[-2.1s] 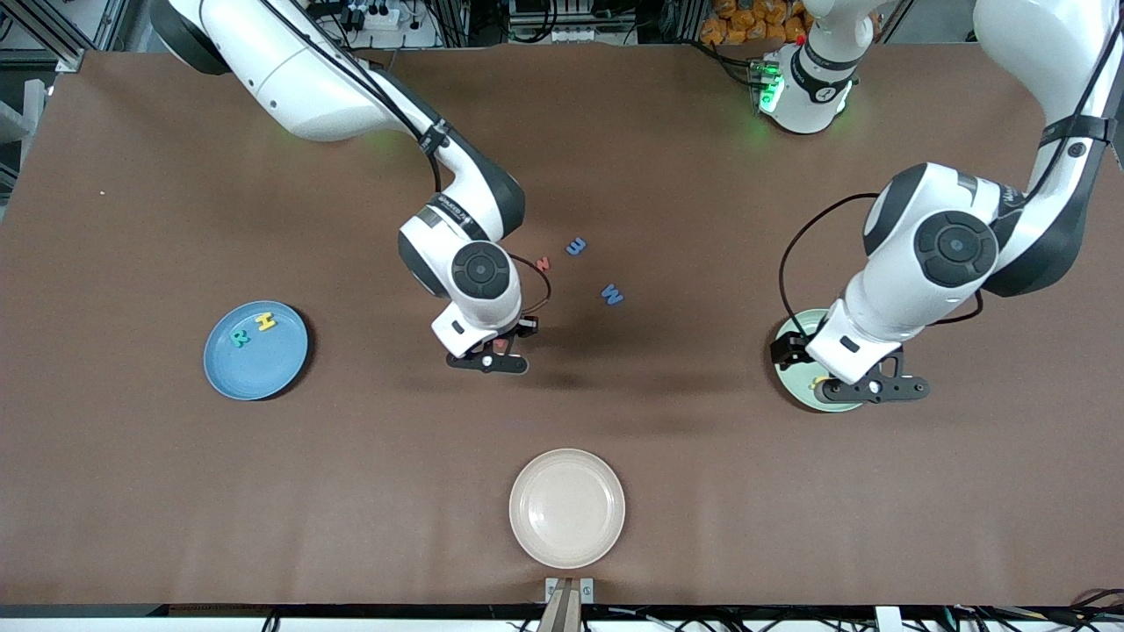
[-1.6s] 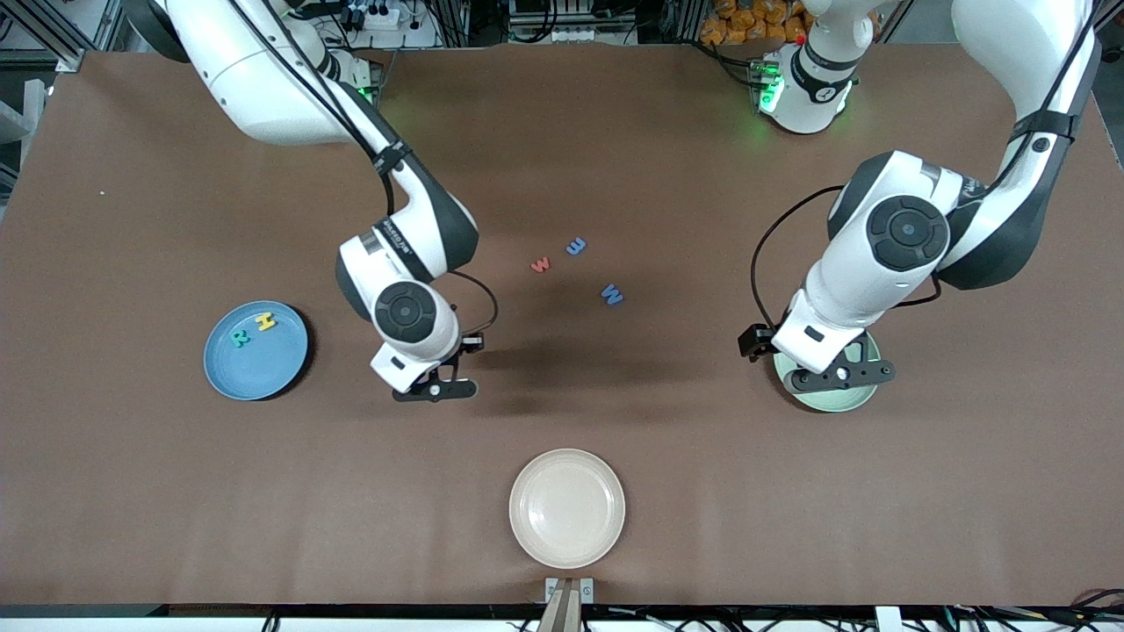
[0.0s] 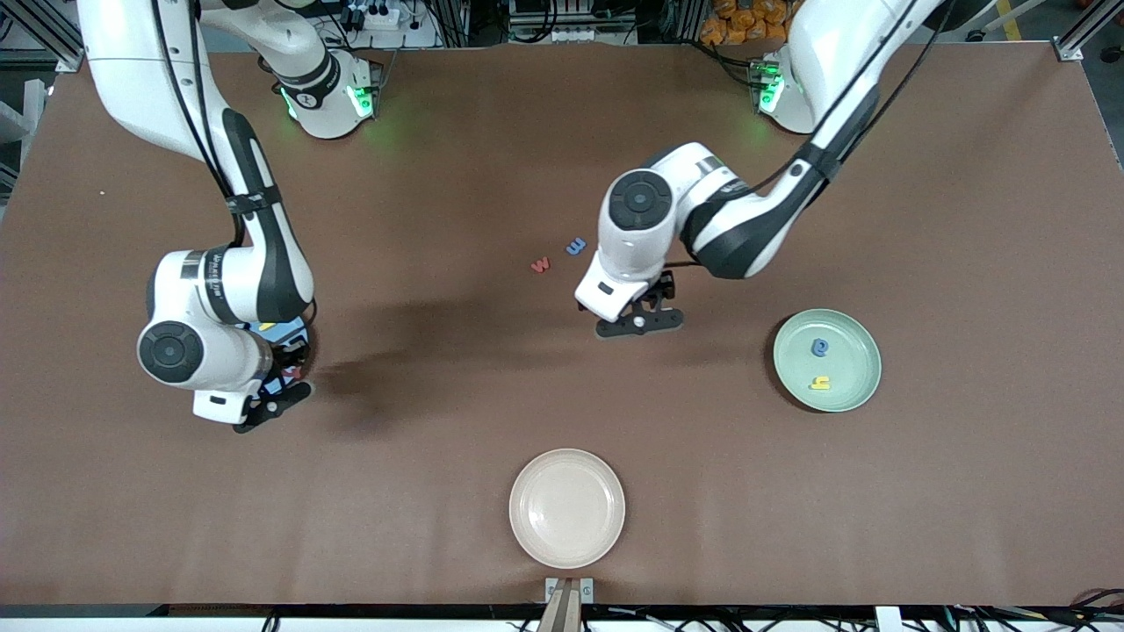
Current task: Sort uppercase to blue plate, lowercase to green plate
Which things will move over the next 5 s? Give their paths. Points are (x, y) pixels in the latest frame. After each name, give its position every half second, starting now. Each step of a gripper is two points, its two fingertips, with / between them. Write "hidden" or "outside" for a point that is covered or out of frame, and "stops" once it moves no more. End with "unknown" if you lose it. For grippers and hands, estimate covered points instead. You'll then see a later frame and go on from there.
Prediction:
red uppercase letter: (293, 374) hidden (290, 334) stops
robot's left gripper: (598, 311)/(648, 303) (582, 305)/(629, 292) (571, 297)/(616, 280) (565, 291)/(606, 269) (560, 287)/(601, 266) (562, 299)/(602, 277) (553, 289)/(591, 265) (558, 283)/(591, 255) (559, 273)/(590, 244) (556, 274)/(587, 245) (563, 265)/(594, 238)
robot's right gripper: (279, 371)/(296, 361) (258, 351)/(273, 341) (276, 335)/(290, 325) (273, 333)/(297, 315) (267, 337)/(293, 320) (260, 350)/(289, 332) (254, 355)/(283, 337) (244, 354)/(275, 336) (234, 356)/(269, 335) (222, 354)/(267, 328) (217, 350)/(265, 324)

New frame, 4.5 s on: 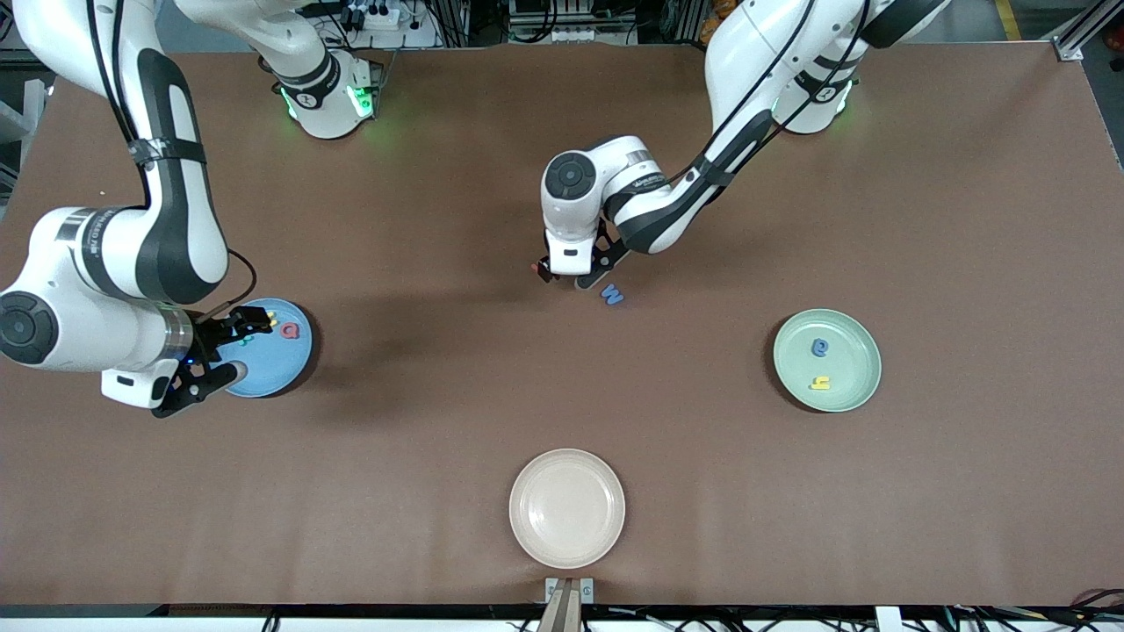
blue lowercase letter m: hidden hidden (576, 246) (576, 246) (576, 246) hidden hidden hidden hidden (592, 269) hidden
robot's left gripper: (556, 275)/(587, 246) (562, 264)/(594, 237) (557, 253)/(589, 228) (558, 249)/(590, 224) (564, 253)/(594, 229) (566, 253)/(594, 231) (566, 253)/(592, 231) (568, 250)/(584, 238) (569, 252)/(582, 242) (587, 274)/(602, 262) (632, 310)/(648, 298)
robot's right gripper: (220, 354)/(267, 328) (218, 350)/(266, 324) (232, 340)/(281, 315) (243, 330)/(294, 307) (242, 328)/(293, 306) (242, 328)/(293, 306) (242, 328)/(293, 306) (241, 328)/(293, 306) (241, 328)/(293, 306) (243, 327)/(295, 305) (274, 314)/(328, 296)

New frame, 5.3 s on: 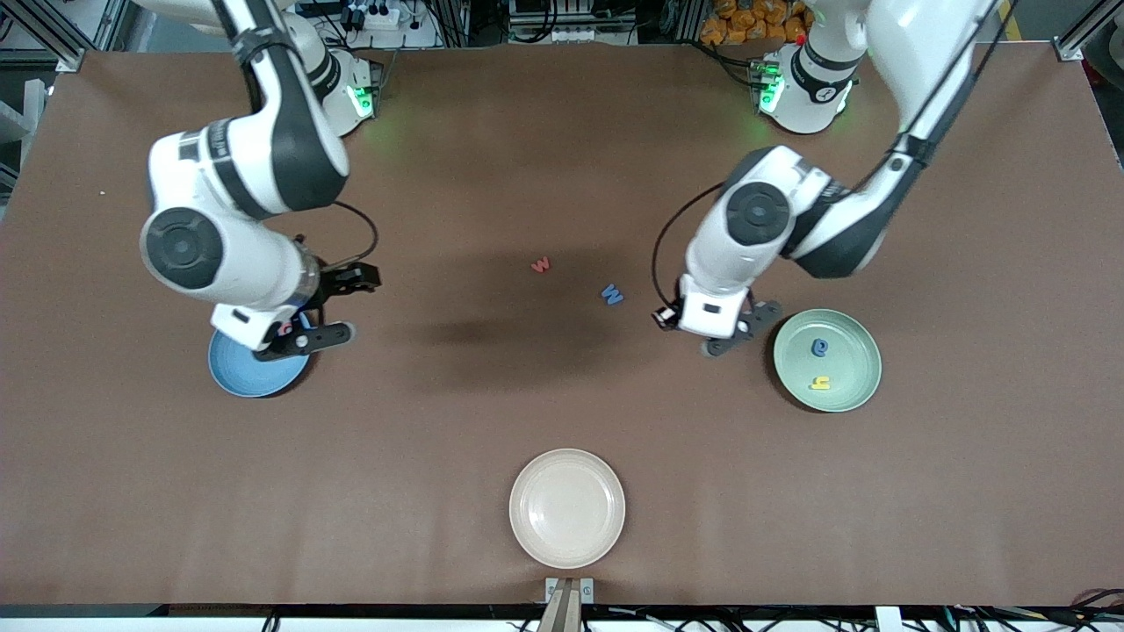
robot's left gripper: (669, 324)/(687, 313) (755, 344)/(774, 335) (790, 346)/(810, 339) (824, 346)/(843, 341) (828, 346)/(847, 340) (830, 345)/(849, 340) (831, 348)/(859, 341) (837, 361)/(885, 349) (842, 345)/(897, 333) (819, 333)/(878, 325) (792, 325)/(851, 315)
robot's right gripper: (314, 299)/(369, 286) (361, 281)/(417, 275) (419, 263)/(475, 264) (472, 275)/(523, 282) (528, 281)/(574, 293) (558, 277)/(600, 293) (582, 280)/(621, 299) (590, 283)/(627, 303) (594, 283)/(627, 301) (599, 287)/(623, 300) (602, 289)/(620, 299)

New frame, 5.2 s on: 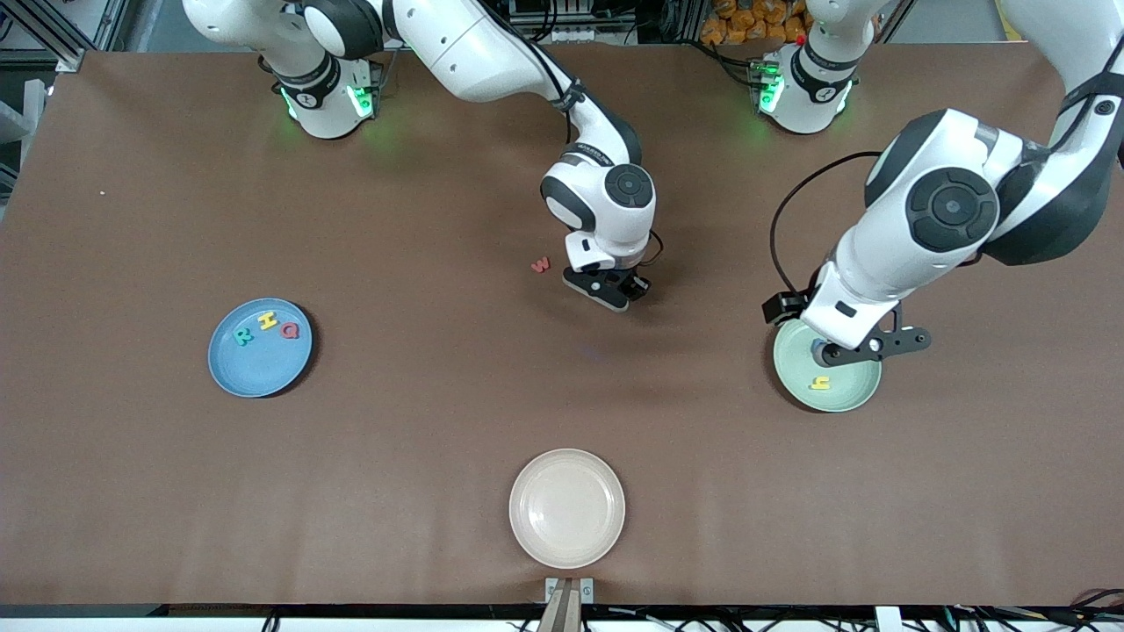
robot's left gripper: (778, 320)/(837, 309) (764, 315)/(823, 303) (760, 313)/(819, 301) (748, 305)/(804, 292) (741, 302)/(796, 287) (723, 296)/(778, 280) (673, 275)/(729, 262) (610, 257)/(663, 244) (557, 260)/(606, 246) (528, 250)/(571, 233) (529, 259)/(568, 240)
robot's right gripper: (603, 289)/(620, 299) (602, 290)/(620, 299) (597, 296)/(615, 305) (575, 306)/(594, 314) (533, 315)/(554, 321) (463, 340)/(486, 341) (395, 357)/(418, 354) (335, 356)/(358, 350) (276, 362)/(298, 352) (246, 369)/(267, 357) (244, 361)/(263, 350)

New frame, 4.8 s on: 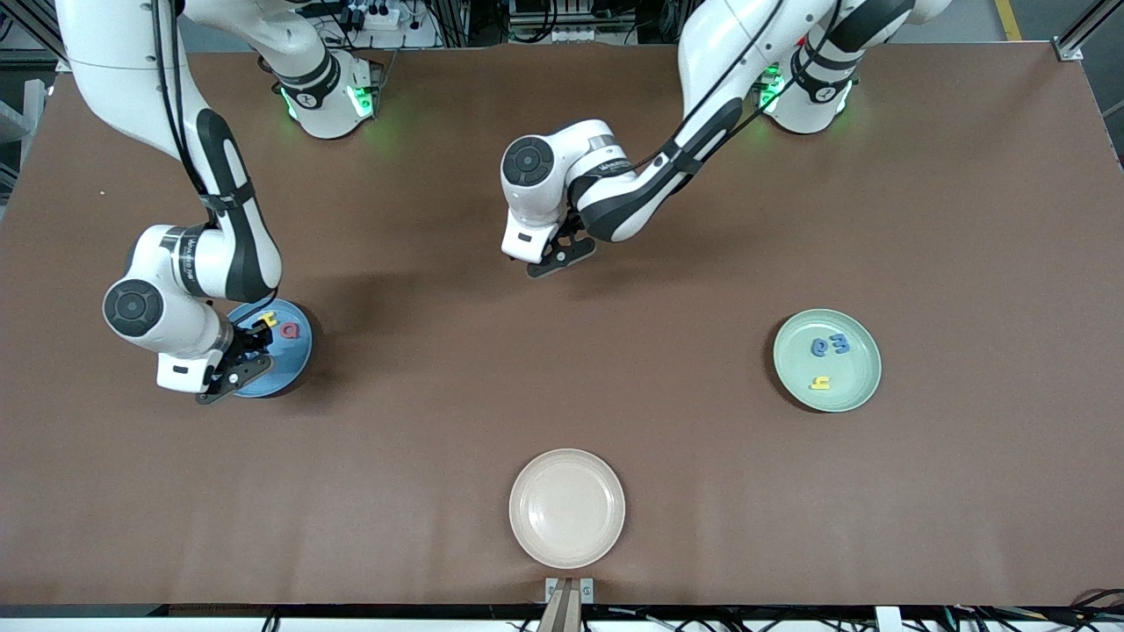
robot's left gripper: (527, 256)/(567, 237) (530, 264)/(568, 245) (520, 269)/(557, 248) (519, 274)/(556, 253) (519, 271)/(553, 251) (522, 270)/(552, 253) (526, 269)/(548, 257) (530, 275)/(545, 266) (549, 311)/(566, 302) (626, 348)/(645, 339) (709, 372)/(729, 364)
robot's right gripper: (243, 363)/(262, 351) (245, 359)/(267, 346) (235, 362)/(276, 338) (209, 362)/(257, 341) (170, 332)/(224, 314) (121, 303)/(185, 287) (76, 287)/(147, 272) (76, 280)/(148, 269) stops

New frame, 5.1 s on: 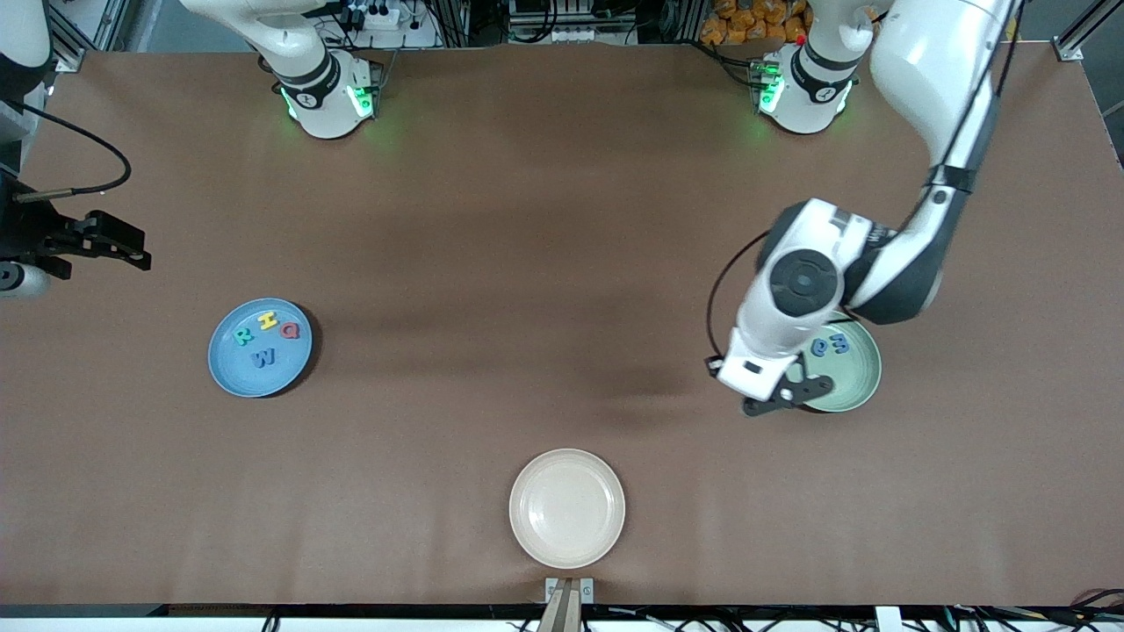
robot's left gripper: (731, 375)/(753, 369) (822, 369)/(844, 366) (822, 361)/(842, 359) (829, 366)/(875, 362) (847, 348)/(909, 341) (872, 322)/(939, 312) (871, 308)/(939, 298) (895, 271)/(973, 273) (922, 253)/(998, 258) (922, 248)/(997, 253) (930, 249)/(1006, 253)

